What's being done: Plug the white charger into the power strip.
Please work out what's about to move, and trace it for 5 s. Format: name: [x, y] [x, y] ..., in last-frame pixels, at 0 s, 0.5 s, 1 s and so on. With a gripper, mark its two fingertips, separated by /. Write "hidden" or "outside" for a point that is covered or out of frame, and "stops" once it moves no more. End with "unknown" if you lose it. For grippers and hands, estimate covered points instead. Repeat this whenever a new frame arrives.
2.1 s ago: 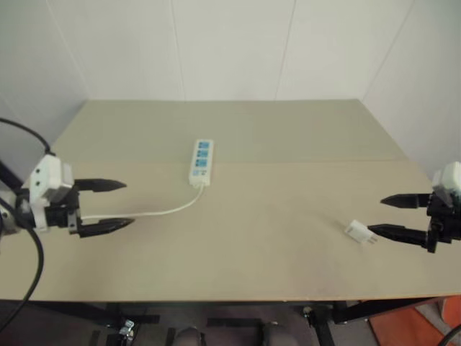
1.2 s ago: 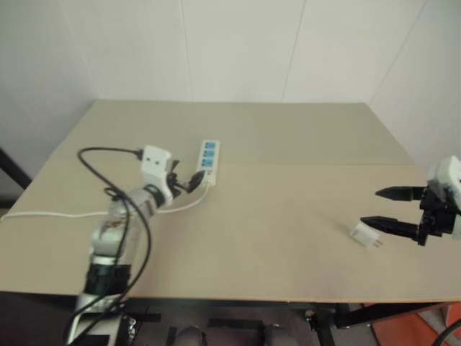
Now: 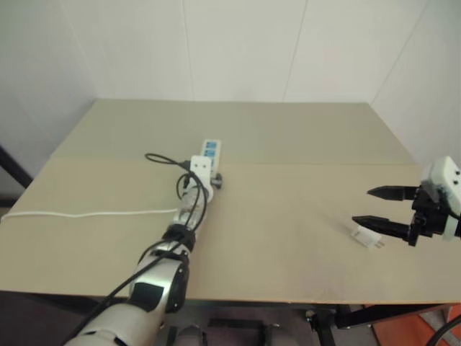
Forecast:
white power strip with blue sockets: [209, 163] [219, 187] [232, 217] [245, 242] [253, 243] [253, 246] [253, 245] [257, 237] [258, 235] [256, 236] [253, 237]
white charger: [367, 236] [366, 236] [365, 235] [364, 234] [364, 234] [365, 234] [347, 223] [267, 190] [242, 209] [236, 215] [236, 219]
left gripper: [194, 175]/[219, 177] [203, 190]/[219, 200] [212, 208]/[219, 229] [221, 223]/[222, 252] [227, 227]/[230, 256] [226, 229]/[230, 259] [227, 228]/[231, 258] [231, 221]/[235, 250] [232, 219]/[236, 247] [230, 219]/[234, 247] [227, 221]/[230, 249]
right gripper: [367, 192]/[352, 218] [365, 192]/[348, 215] [364, 193]/[345, 212] [362, 199]/[343, 216] [361, 218]/[345, 238] [358, 221]/[345, 240] [339, 212]/[331, 224] [260, 179]/[255, 187] [235, 198]/[230, 207] [230, 204]/[225, 214] [230, 208]/[225, 219]

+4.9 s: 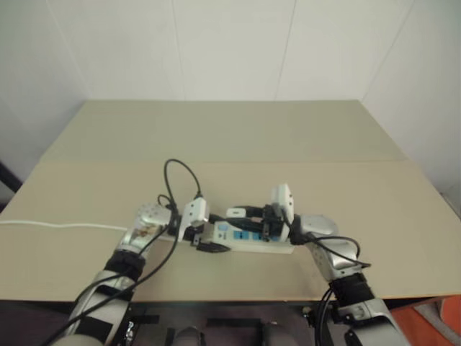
white charger: [236, 219] [237, 219] [241, 223] [243, 225] stops
left gripper: [228, 221]/[230, 249] [227, 221]/[230, 249] [230, 223]/[233, 252] [231, 224]/[234, 253] [232, 225]/[234, 253] [232, 225]/[234, 253] [232, 225]/[234, 254] [232, 225]/[234, 254] [230, 225]/[233, 254] [227, 224]/[230, 254] [219, 218]/[220, 252]
right gripper: [230, 208]/[225, 219] [230, 208]/[225, 219] [234, 213]/[230, 225] [237, 215]/[233, 227] [240, 216]/[236, 229] [239, 217]/[235, 230] [240, 218]/[236, 231] [240, 218]/[235, 231] [239, 217]/[235, 233] [251, 215]/[248, 243] [289, 210]/[283, 238]

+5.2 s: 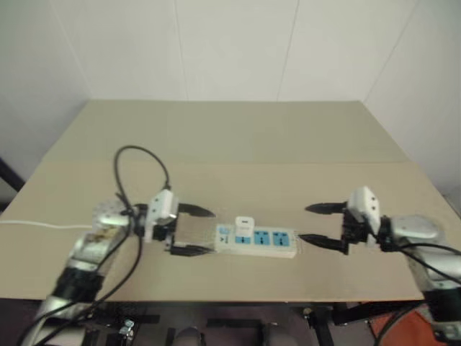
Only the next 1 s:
left gripper: [215, 215]/[215, 251] [146, 196]/[153, 229] [140, 197]/[149, 230]
right gripper: [305, 208]/[297, 236] [357, 208]/[345, 236] [363, 207]/[350, 234]

